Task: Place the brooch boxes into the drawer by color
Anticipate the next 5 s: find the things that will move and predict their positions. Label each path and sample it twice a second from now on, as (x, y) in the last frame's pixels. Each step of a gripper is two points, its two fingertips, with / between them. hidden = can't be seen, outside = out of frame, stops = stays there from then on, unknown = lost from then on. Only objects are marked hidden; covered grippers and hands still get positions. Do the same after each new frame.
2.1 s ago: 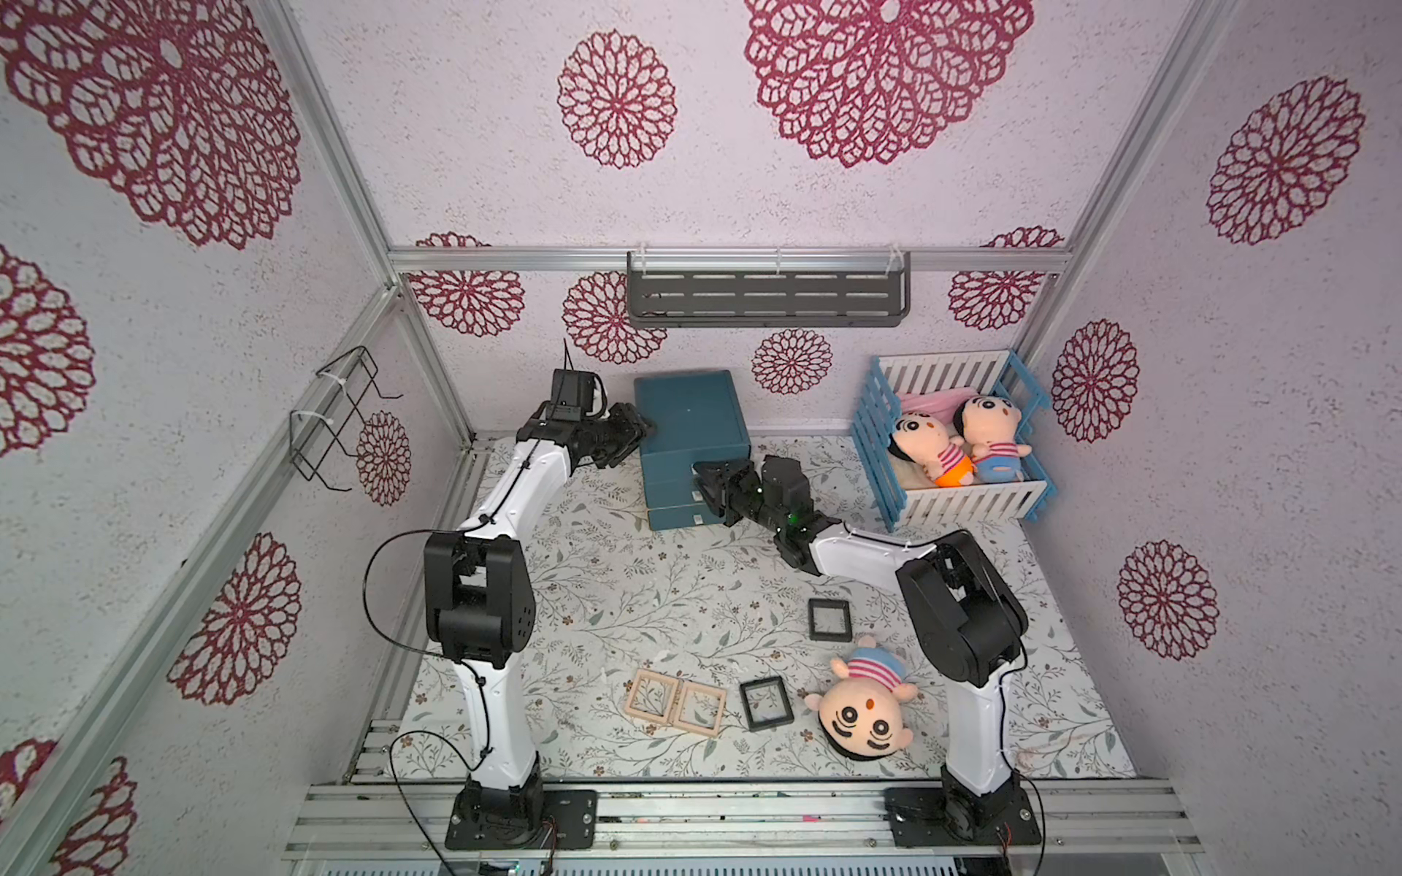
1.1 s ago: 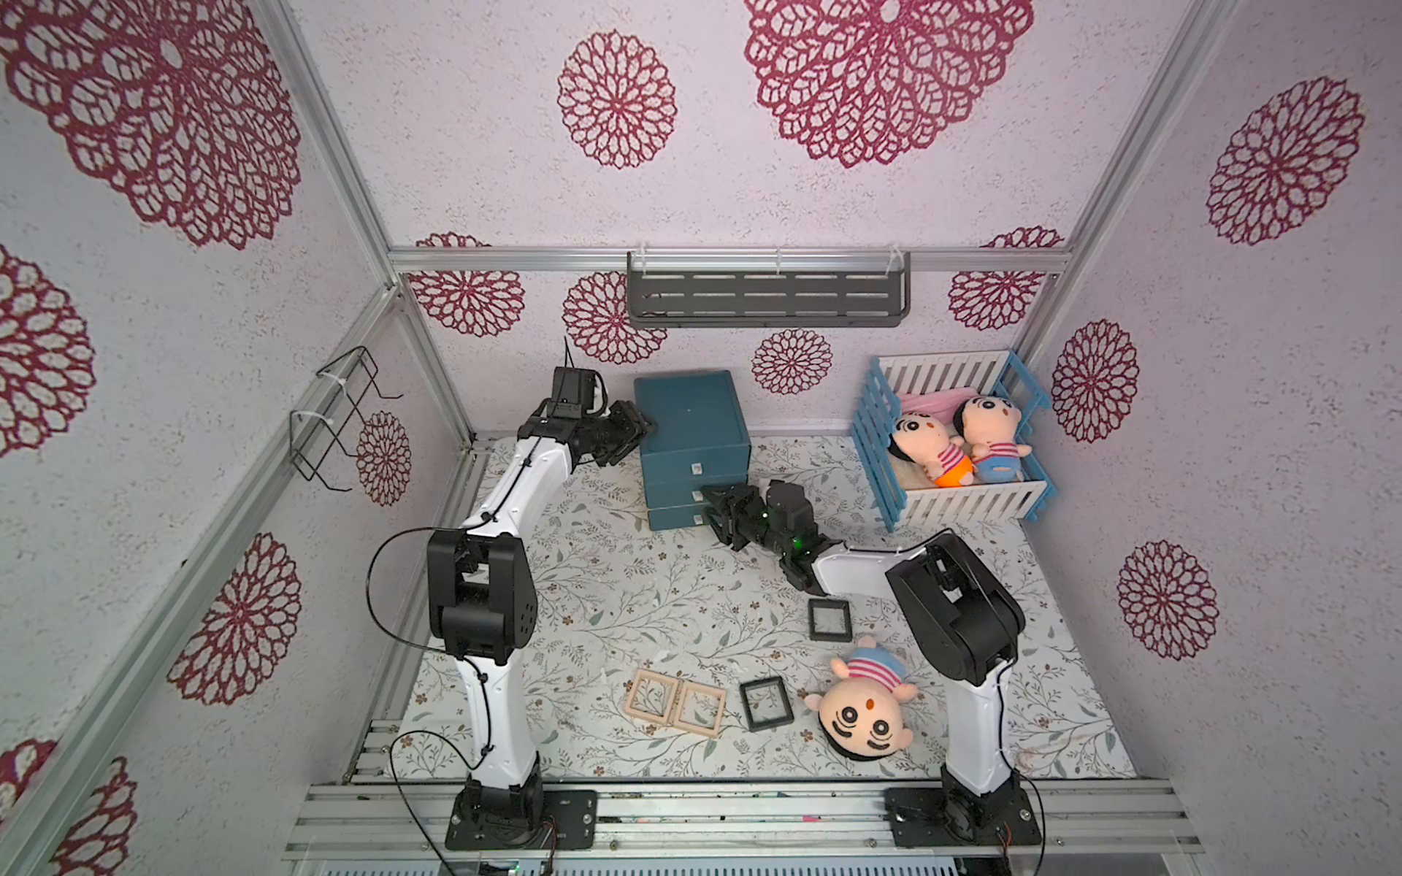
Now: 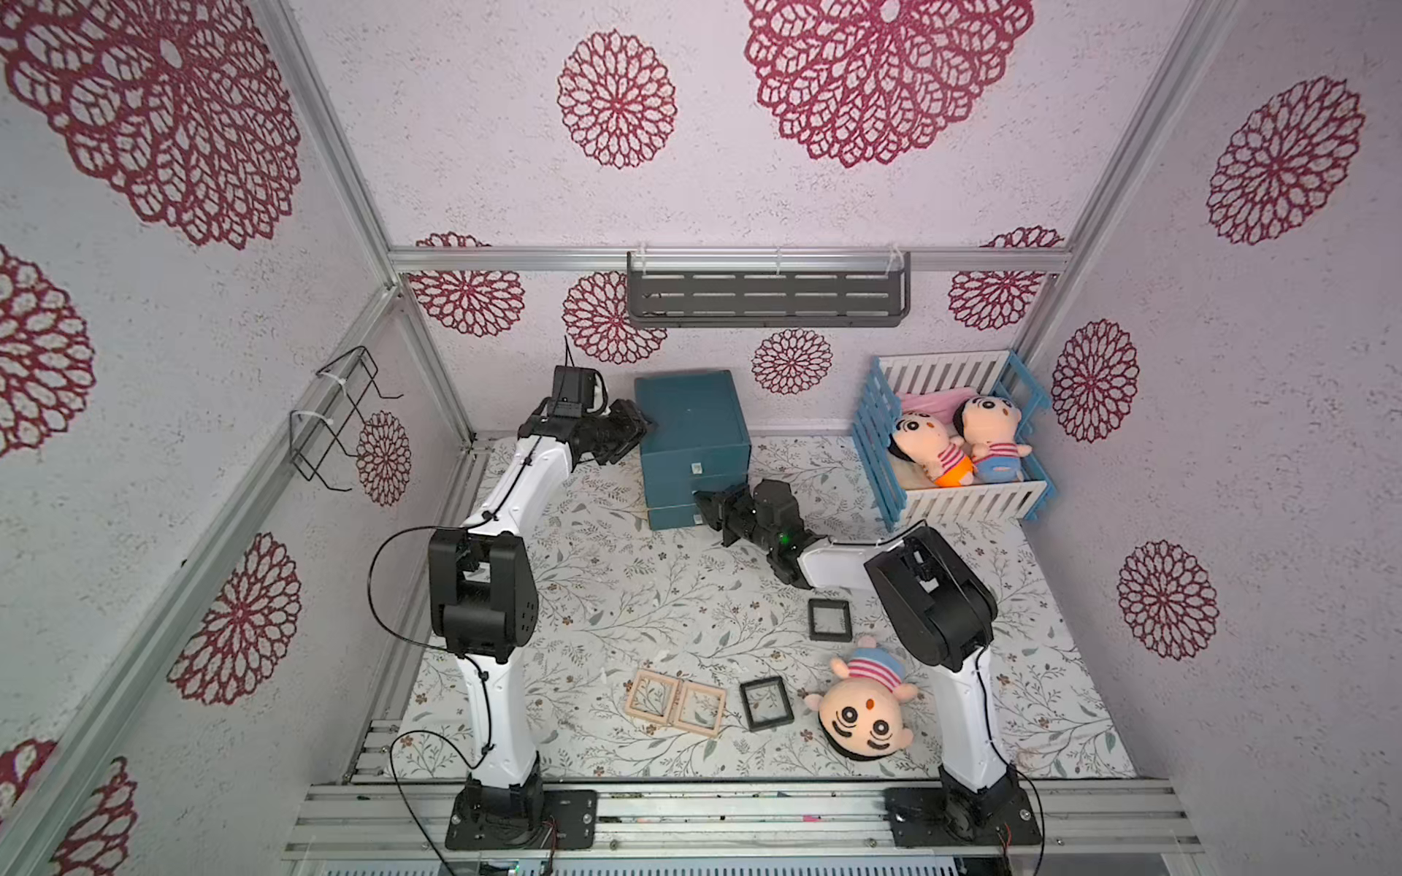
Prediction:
teal middle drawer: (692, 466) (695, 476) (699, 499) (700, 511) stops
robot's left gripper: (640, 440)/(658, 423) (640, 439)/(658, 422) (640, 439)/(658, 422) (640, 439)/(658, 422) (640, 439)/(658, 421) (635, 439)/(656, 419) (627, 478)/(656, 463) (645, 568)/(680, 561) (643, 594)/(680, 588) stops
robot's right gripper: (696, 494)/(696, 495) (700, 507)/(700, 508) (704, 536)/(704, 537) (706, 551)/(707, 552) (705, 554)/(706, 563) (722, 539)/(731, 561) (785, 535)/(802, 547) (802, 579)/(852, 590) (805, 615)/(857, 618) stops

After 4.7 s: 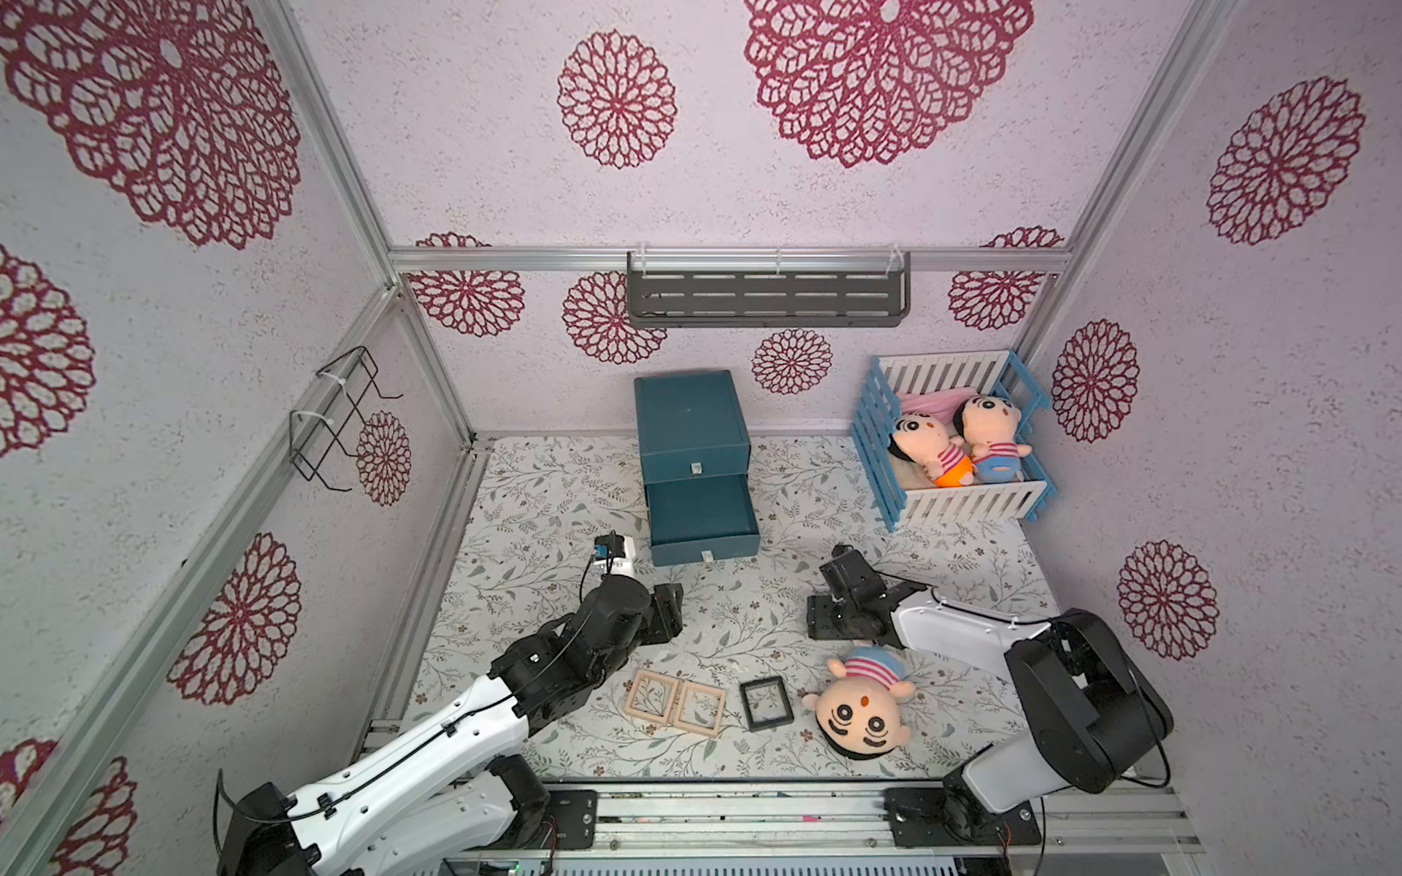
black square brooch box: (828, 618) (826, 609) (824, 569) (776, 522) (735, 505) (722, 507) (719, 511) stops
robot's left gripper: (645, 596)/(682, 590) (668, 601)/(702, 600) (686, 609)/(718, 611) (646, 589)/(680, 579) (620, 592)/(654, 577) (620, 589)/(654, 575) (623, 586)/(657, 572) (624, 586)/(659, 572) (625, 586)/(660, 572) (632, 588)/(666, 576) (653, 617)/(686, 615)
robot's right gripper: (810, 619)/(848, 621) (809, 611)/(848, 612) (809, 575)/(849, 578) (757, 511)/(799, 510) (716, 507)/(756, 504) (703, 508)/(742, 504) (701, 519)/(740, 515) (701, 520)/(742, 517) (700, 515)/(746, 511) (690, 499)/(739, 495) (718, 563)/(770, 558)

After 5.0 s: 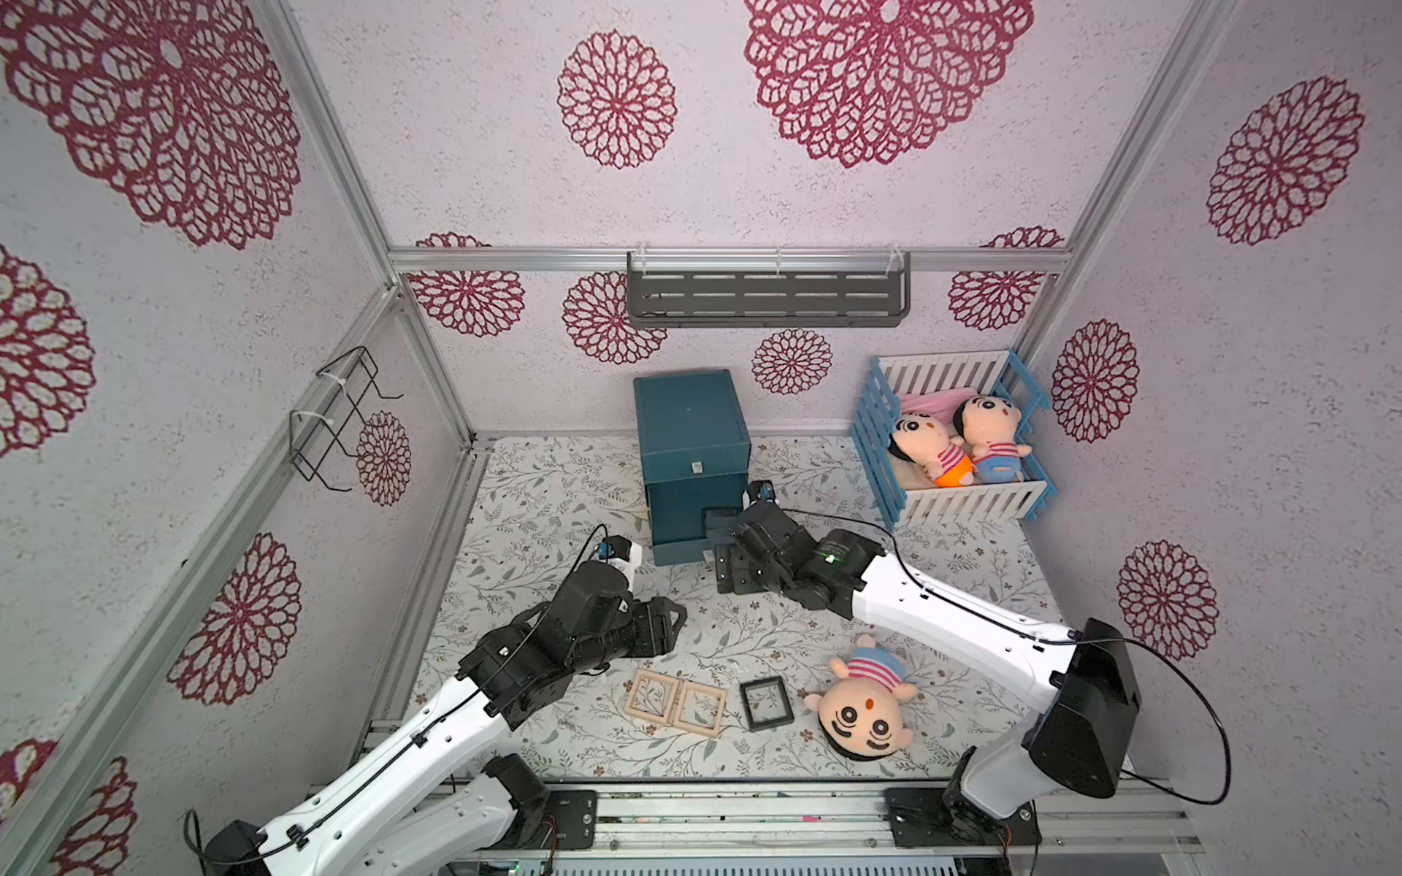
black square brooch box: (765, 703) (765, 703) (765, 703) (765, 703) (765, 706) (755, 681) (734, 624) (704, 550) (685, 520) (675, 507) (675, 510)
robot's left gripper: (653, 617)/(686, 615) (646, 673)/(677, 673) (644, 702)/(677, 704) (649, 700)/(683, 702) (650, 700)/(683, 702) (650, 697)/(684, 700) (641, 656)/(675, 652) (630, 607)/(663, 597) (618, 578)/(651, 568) (616, 557)/(648, 545) (615, 557)/(648, 546)
robot's right gripper: (718, 563)/(770, 558) (736, 672)/(790, 661) (746, 712)/(801, 698) (742, 717)/(794, 703) (747, 718)/(788, 706) (744, 708)/(786, 696) (713, 627)/(758, 621) (682, 544)/(726, 541) (662, 505)/(704, 502) (664, 512)/(704, 509) (661, 517)/(699, 514)

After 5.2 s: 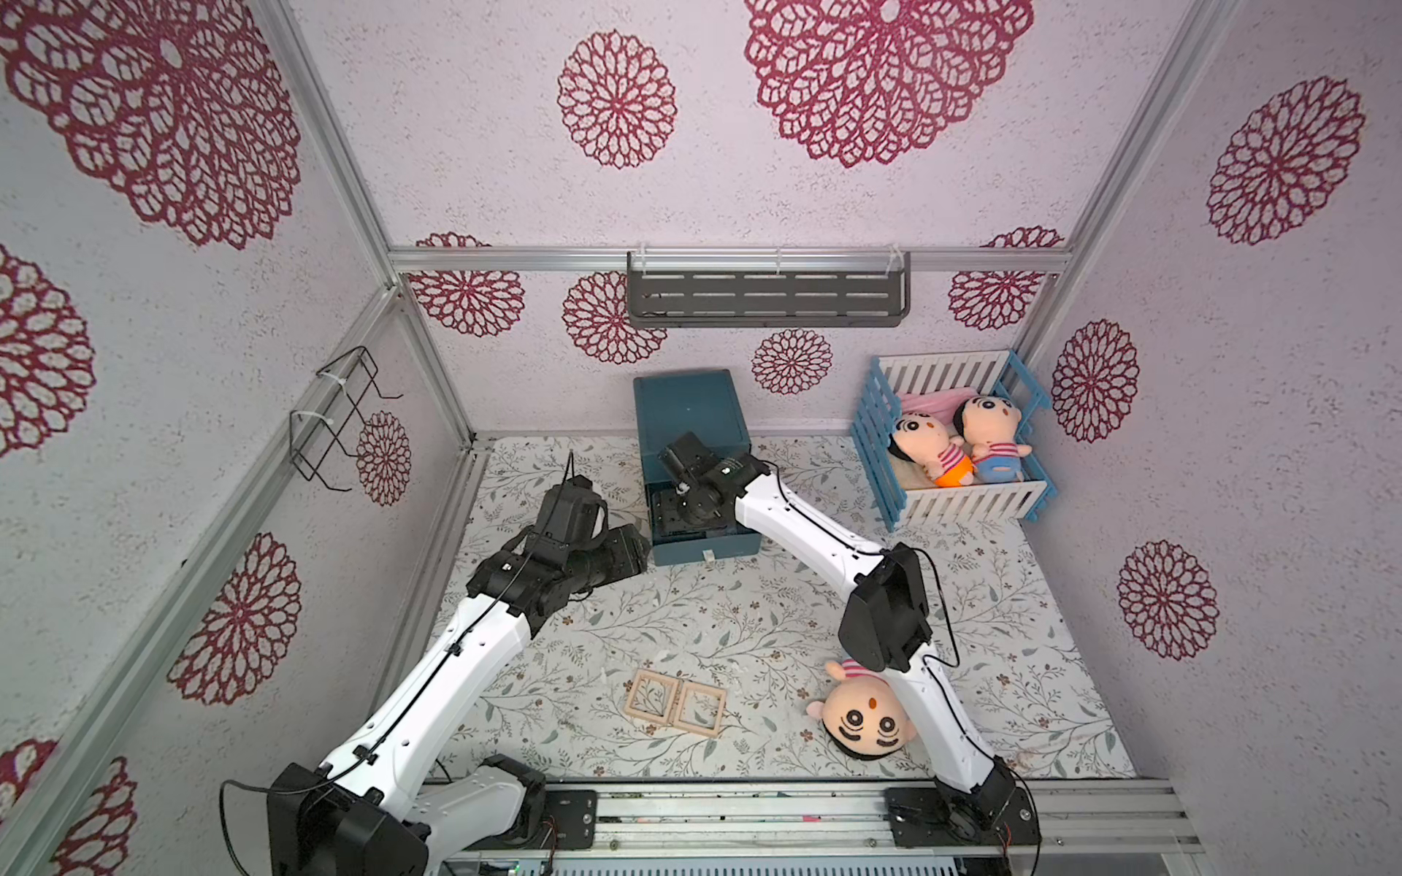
robot's left gripper: (616, 557)/(649, 546) (616, 558)/(649, 546) (617, 558)/(649, 546) (605, 541)/(638, 523) (606, 483)/(635, 455) (616, 454)/(641, 427) (626, 449)/(647, 424) stops
robot's right gripper: (659, 520)/(698, 517) (660, 527)/(698, 524) (657, 527)/(701, 524) (654, 506)/(696, 505) (704, 514)/(731, 526) (724, 558)/(739, 580) (721, 553)/(729, 578) (715, 560)/(719, 585) (713, 552)/(714, 574) (707, 547)/(707, 563) (706, 550)/(705, 554)

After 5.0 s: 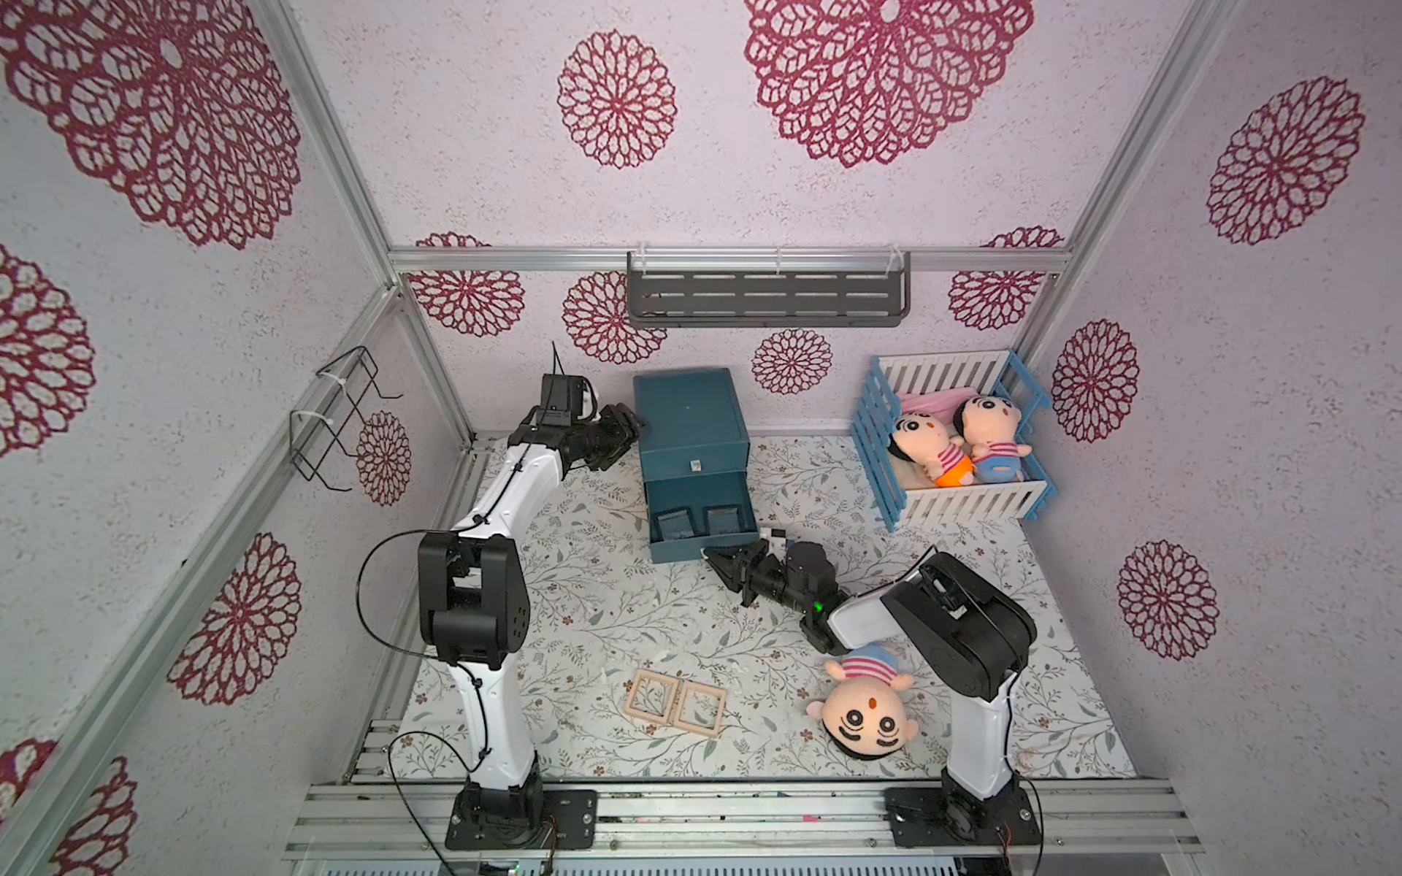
teal middle drawer: (701, 519) (698, 513) (696, 503) (694, 484) (692, 472) stops
black square brooch box: (721, 521) (720, 516) (718, 505) (716, 488) hidden hidden hidden hidden hidden hidden hidden
black square brooch box: (675, 523) (673, 520) (672, 510) (668, 493) hidden hidden hidden hidden hidden hidden hidden
robot's right gripper: (706, 550)/(706, 555) (703, 549)/(703, 551) (703, 536)/(703, 538) (698, 514)/(699, 515) (695, 498)/(695, 500) (692, 490)/(693, 491) (690, 488)/(694, 508) (704, 509)/(709, 529) (694, 513)/(699, 531) (693, 508)/(696, 523) (694, 511)/(695, 513)

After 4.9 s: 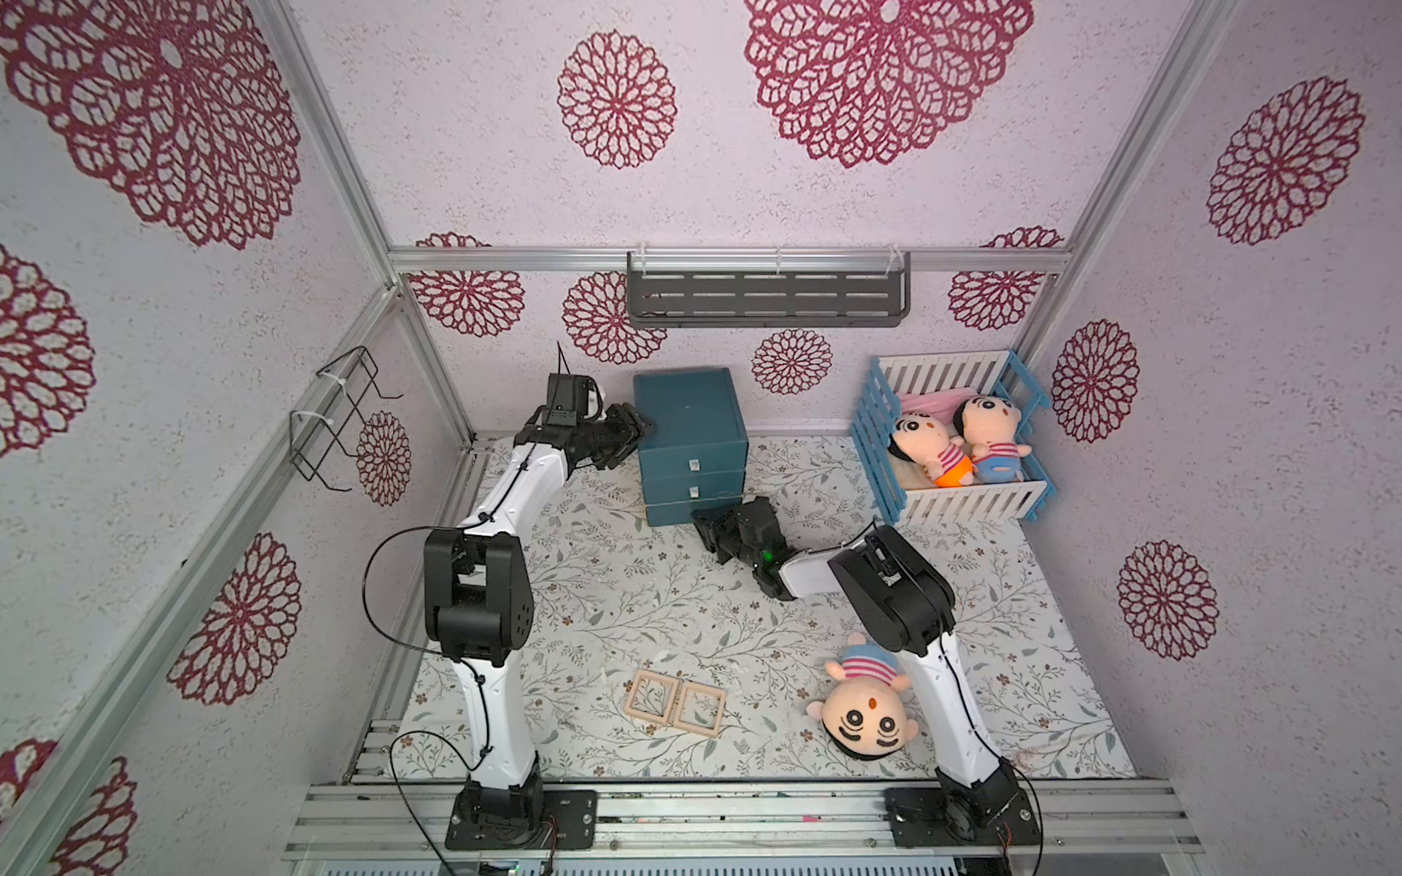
teal bottom drawer: (692, 488) (692, 492) (697, 512) (701, 532) stops
robot's left gripper: (638, 445)/(657, 425) (639, 443)/(657, 424) (639, 443)/(658, 424) (639, 443)/(658, 424) (640, 443)/(658, 424) (636, 445)/(657, 423) (621, 441)/(644, 418) (627, 513)/(657, 495) (627, 624)/(661, 593) (644, 699)/(671, 648) (641, 736)/(669, 677)
robot's right gripper: (694, 511)/(696, 518) (695, 514)/(696, 515) (703, 541)/(703, 542) (706, 562)/(707, 564) (704, 573)/(705, 574) (704, 559)/(711, 576) (723, 540)/(735, 554) (741, 565)/(757, 564) (764, 600)/(781, 590) (769, 625)/(783, 612) (764, 650)/(774, 639)

